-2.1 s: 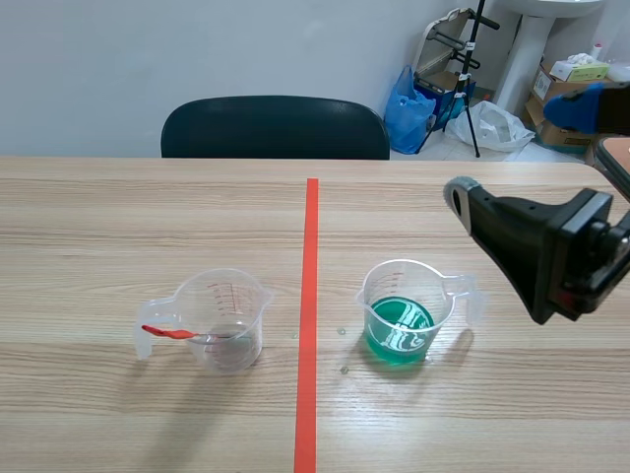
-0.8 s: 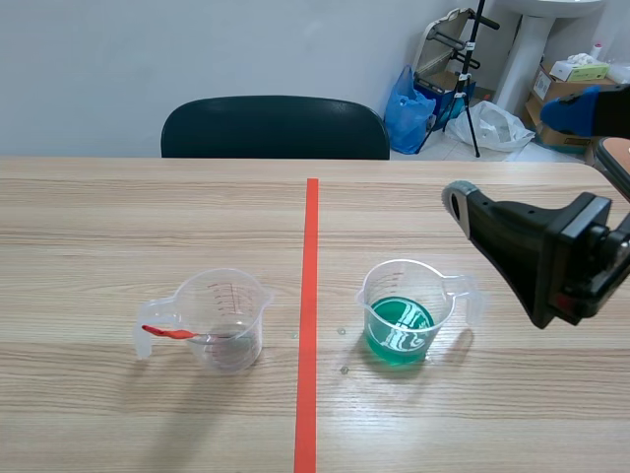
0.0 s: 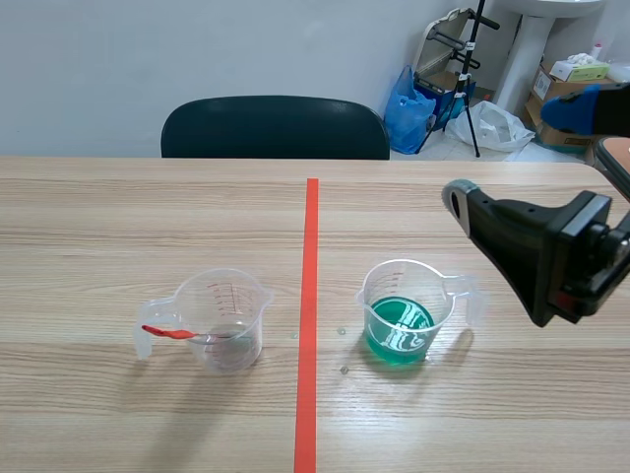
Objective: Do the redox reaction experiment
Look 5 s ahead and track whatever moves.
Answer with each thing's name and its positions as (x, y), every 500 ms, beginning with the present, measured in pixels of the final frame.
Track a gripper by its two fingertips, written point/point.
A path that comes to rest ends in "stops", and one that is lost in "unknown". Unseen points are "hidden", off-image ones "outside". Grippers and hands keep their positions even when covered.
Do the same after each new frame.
metal strip with red tab: (197, 336) (197, 336) (197, 336) (197, 336) (197, 336) (205, 327) (219, 307) (212, 251) (191, 172) (185, 133) (183, 133)
robot's right gripper: (466, 184)/(560, 113) (445, 184)/(533, 105) (331, 284)/(385, 180) (237, 336)/(281, 227) (147, 358)/(193, 242) (166, 312)/(183, 271) (204, 254)/(205, 251) (190, 198)/(192, 196) (134, 72)/(136, 70) (145, 14)/(148, 12) (141, 15)/(144, 13)

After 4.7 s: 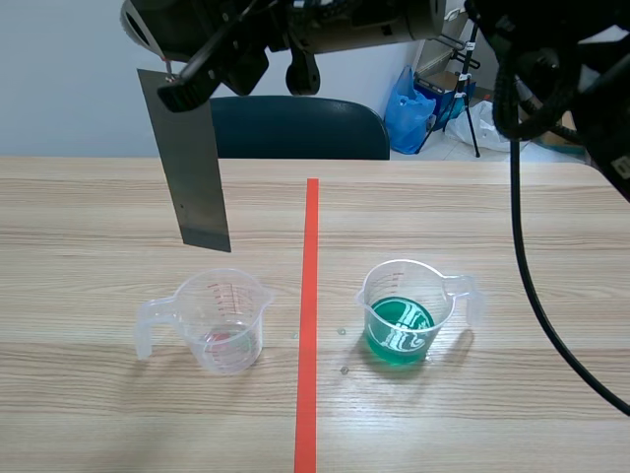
metal strip with red tab: (182, 135) (183, 131) (182, 131) (181, 132) (180, 131) (179, 130) (179, 130) (178, 136) (177, 143) (224, 147) (290, 151)
robot's right gripper: (144, 17)/(147, 15) (141, 15)/(144, 13) (141, 15)/(144, 13) (141, 15)/(144, 13) (141, 14)/(144, 12) (140, 12)/(142, 10) (140, 12)/(142, 10) (140, 12)/(142, 10) (138, 21)/(141, 19) (171, 35)/(173, 33) (281, 50)/(283, 48)

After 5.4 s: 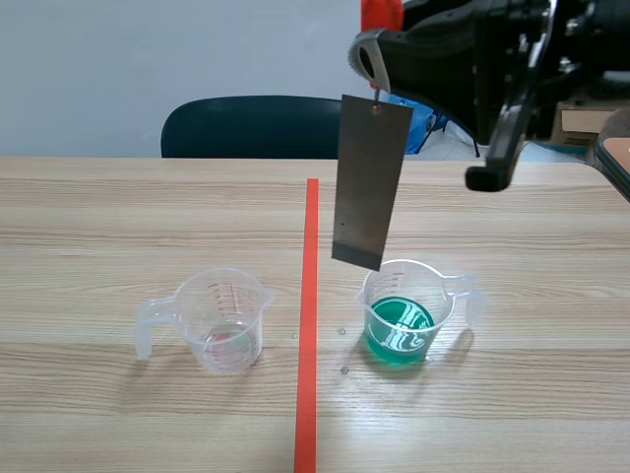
metal strip with red tab: (371, 159) (412, 180) (440, 191) (447, 190) stops
robot's right gripper: (366, 46)/(368, 44) (431, 81)/(433, 79) (454, 98)/(456, 95) (455, 95)/(457, 93) stops

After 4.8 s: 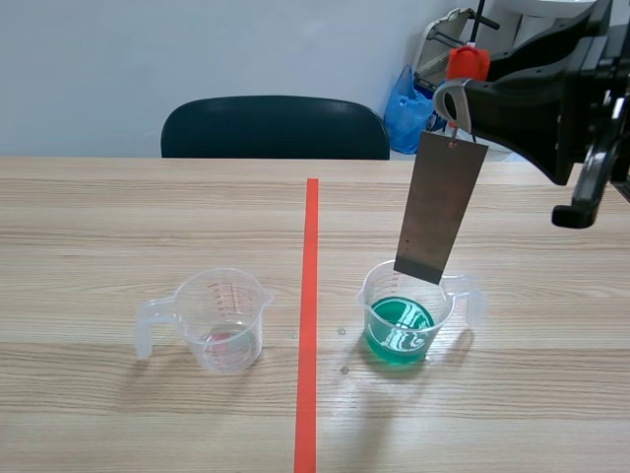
robot's left gripper: outside outside outside outside outside (108, 262)/(108, 262) (314, 284)/(314, 284) (355, 248)/(355, 248) (356, 249)/(356, 249) (271, 239)/(271, 239) outside

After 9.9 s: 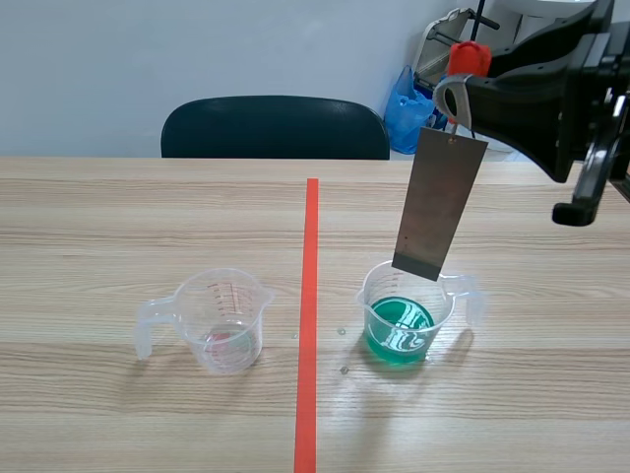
metal strip with red tab: (443, 183) (443, 183) (443, 183) (444, 183) (438, 216) (427, 251) (418, 270) stops
robot's right gripper: (455, 87)/(457, 85) (455, 87)/(457, 85) (455, 87)/(457, 85) (456, 86)/(458, 84) (462, 119)/(463, 117) (434, 184)/(435, 183) (420, 216)/(422, 215) stops

